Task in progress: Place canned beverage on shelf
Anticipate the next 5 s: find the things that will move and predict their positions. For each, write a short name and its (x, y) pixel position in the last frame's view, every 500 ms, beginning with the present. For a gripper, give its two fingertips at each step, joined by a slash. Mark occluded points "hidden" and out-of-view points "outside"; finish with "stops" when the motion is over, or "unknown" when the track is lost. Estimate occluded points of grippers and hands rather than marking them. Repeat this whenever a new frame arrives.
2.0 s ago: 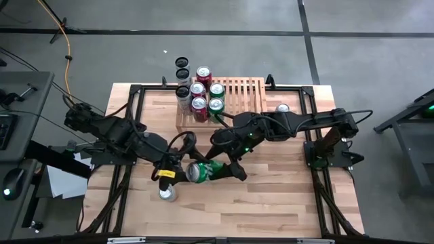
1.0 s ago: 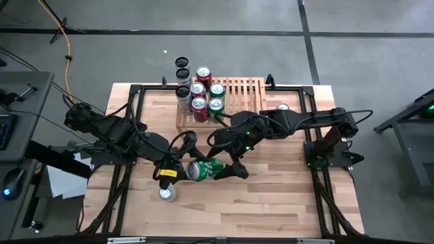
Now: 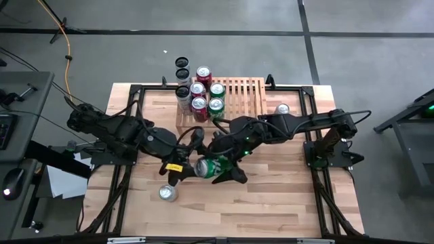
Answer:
green soda can: (214, 166) (215, 167) (230, 163) (248, 149) (251, 130) (251, 109) (248, 95) (238, 109) (236, 113) (232, 114) (227, 114)
robot's left gripper: (217, 157)/(208, 172) (215, 157)/(206, 173) (209, 150)/(200, 171) (197, 145)/(195, 167) (196, 120)/(198, 137) (175, 96)/(182, 111) (195, 90)/(199, 102) (228, 93)/(232, 109) (243, 96)/(246, 112) (236, 96)/(239, 109) (234, 101)/(237, 114)
robot's right gripper: (214, 184)/(206, 164) (214, 183)/(208, 168) (227, 176)/(221, 162) (258, 173)/(257, 160) (244, 142)/(247, 130) (242, 110)/(247, 100) (238, 101)/(242, 92) (230, 116)/(231, 105) (230, 123)/(230, 111) (233, 122)/(233, 106) (242, 115)/(246, 101)

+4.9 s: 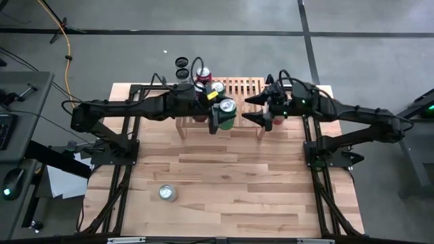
green soda can: (227, 115) (231, 110) (233, 75) (229, 69) (225, 70) (223, 73) (223, 75) stops
robot's left gripper: (232, 100)/(236, 113) (237, 95)/(240, 109) (236, 59)/(241, 73) (230, 47)/(239, 55) (220, 52)/(231, 58) (220, 56)/(232, 61) (219, 60)/(231, 65) (219, 61)/(231, 66) (221, 63)/(233, 68) stops
robot's right gripper: (241, 115)/(244, 101) (247, 107)/(251, 92) (246, 106)/(250, 91) (246, 106)/(250, 91) (245, 107)/(249, 92) (242, 108)/(247, 93) (242, 108)/(247, 93) (249, 75)/(261, 68) (242, 57)/(245, 57) (230, 69)/(230, 69) (228, 71)/(228, 71)

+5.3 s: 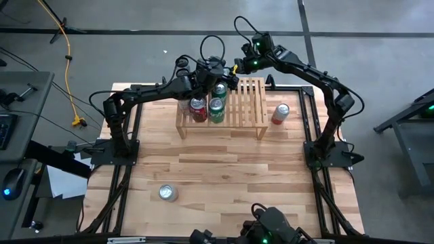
robot's left gripper: (220, 62)/(234, 69) (221, 50)/(236, 59) (217, 51)/(228, 63) (228, 55)/(235, 71) (242, 80)/(246, 94) (184, 97)/(180, 109) (182, 110)/(179, 124) (181, 103)/(180, 116) stops
robot's right gripper: (228, 71)/(228, 71) (232, 62)/(232, 62) (253, 59)/(253, 59) (276, 81)/(276, 81) (280, 94)/(280, 94) (273, 99)/(273, 99) (260, 104)/(260, 104) (259, 105)/(259, 105) (255, 109)/(254, 104) (246, 132)/(240, 117) (243, 132)/(242, 113)

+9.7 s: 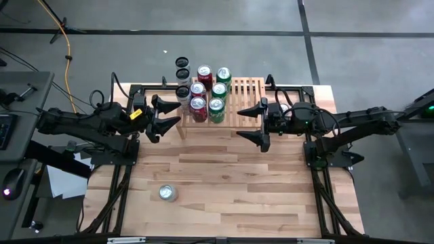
silver and red can: (168, 193) (168, 193) (168, 193) (168, 193) (168, 193) (168, 193) (169, 193) (169, 193) (171, 192) (173, 190) (181, 178)
robot's left gripper: (181, 104)/(181, 117) (182, 106)/(181, 118) (183, 121)/(184, 134) (163, 166)/(165, 182) (165, 183)/(163, 200) (166, 184)/(165, 201) (168, 184)/(167, 201) (170, 184)/(170, 200) (171, 182)/(172, 198) (173, 180)/(174, 194) (180, 171)/(180, 185)

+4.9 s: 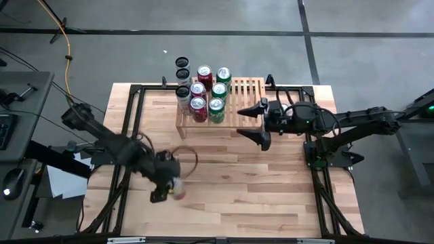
silver and red can: (175, 188) (205, 140) (213, 134) (220, 130) (220, 130) (234, 127) (252, 122) (245, 120) (238, 118) (236, 115) (235, 113)
robot's left gripper: (174, 177)/(174, 191) (199, 129)/(200, 145) (210, 121)/(212, 137) (213, 121)/(215, 136) (212, 121)/(214, 137) (208, 118)/(211, 138) (206, 124)/(211, 142) (210, 119)/(216, 134) stops
robot's right gripper: (237, 130)/(237, 113) (239, 139)/(236, 122) (224, 148)/(223, 128) (212, 140)/(216, 120) (210, 140)/(214, 121) (223, 136)/(226, 122) (260, 132)/(265, 121) (249, 116)/(257, 109) (231, 117)/(240, 109) (227, 113)/(235, 105) (225, 114)/(237, 103)

